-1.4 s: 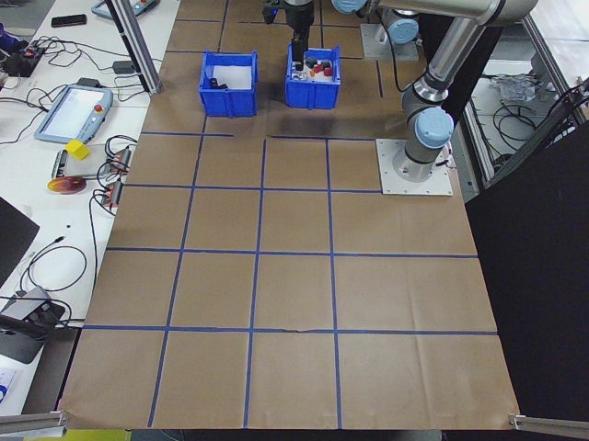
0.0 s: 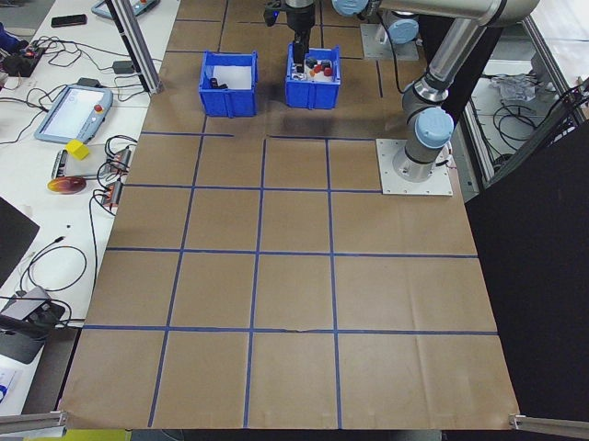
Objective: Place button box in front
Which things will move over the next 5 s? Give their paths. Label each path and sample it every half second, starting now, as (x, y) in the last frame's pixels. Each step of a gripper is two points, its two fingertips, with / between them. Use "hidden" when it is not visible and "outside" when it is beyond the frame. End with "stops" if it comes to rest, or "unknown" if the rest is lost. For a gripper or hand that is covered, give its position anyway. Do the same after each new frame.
blue bin with white liner and black parts: (228, 85) (228, 85) (228, 85) (228, 85) (228, 85) (228, 85) (228, 85) (226, 82) (220, 76) (214, 71) (206, 53)
left gripper: outside outside outside (243, 9)/(264, 16) (238, 35)/(262, 40) (236, 54)/(261, 57) (237, 67)/(261, 70) (239, 71)/(258, 73) (239, 65)/(252, 67) (239, 60)/(245, 61) (230, 41)/(235, 42)
right gripper: (300, 58)/(300, 73) (301, 54)/(310, 67) (302, 50)/(320, 62) (306, 50)/(331, 58) (318, 56)/(344, 61) (320, 63)/(345, 66) (321, 67)/(345, 69) (323, 69)/(344, 70) (327, 70)/(342, 71) (331, 71)/(340, 72) (333, 67)/(338, 67)

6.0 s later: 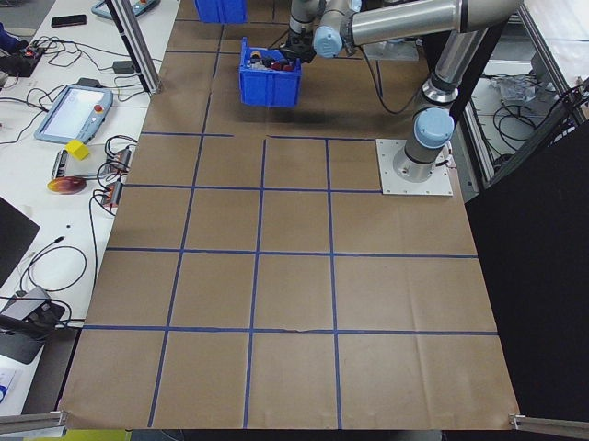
blue bin with buttons: (270, 76) (254, 74) (241, 75) (235, 80) (232, 83) (228, 86) stops
blue bin with white liner and black parts: (221, 2) (241, 2) (258, 2) (269, 3) (273, 5) (277, 7) (286, 16) (295, 24) (301, 32) (302, 41) (304, 55)
left gripper: outside outside outside outside outside outside outside outside (324, 18)/(328, 18) (326, 28)/(331, 28) (327, 41)/(332, 41)
right gripper: (294, 65)/(300, 66) (277, 65)/(283, 66) (264, 68)/(269, 69) (256, 73)/(263, 75) (248, 73)/(260, 77) (242, 72)/(259, 77) (266, 61)/(278, 70) (290, 50)/(296, 62) (307, 43)/(310, 57) (313, 42)/(314, 55) (316, 44)/(316, 58)

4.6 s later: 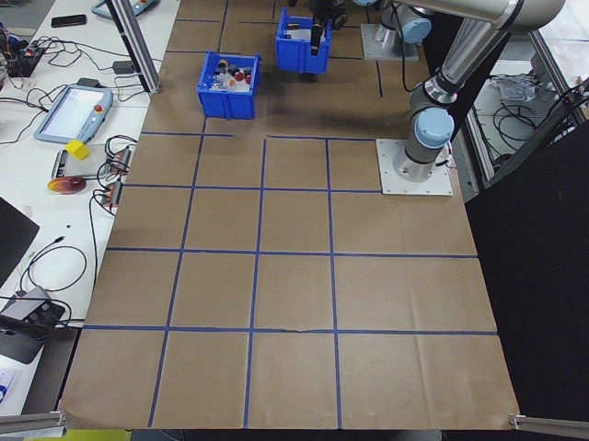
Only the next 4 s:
blue bin with white liner and black parts: (303, 43) (304, 59) (306, 70) (307, 72) stops
left gripper: (327, 30)/(331, 30) (327, 45)/(332, 45) (327, 52)/(335, 53) (325, 45)/(340, 45) (323, 38)/(345, 38) outside outside outside outside
right gripper: (315, 41)/(315, 55) (316, 45)/(316, 59) (316, 49)/(315, 63) (312, 54)/(311, 68) (307, 58)/(307, 73) (307, 60)/(307, 75) (308, 61)/(308, 76) stops

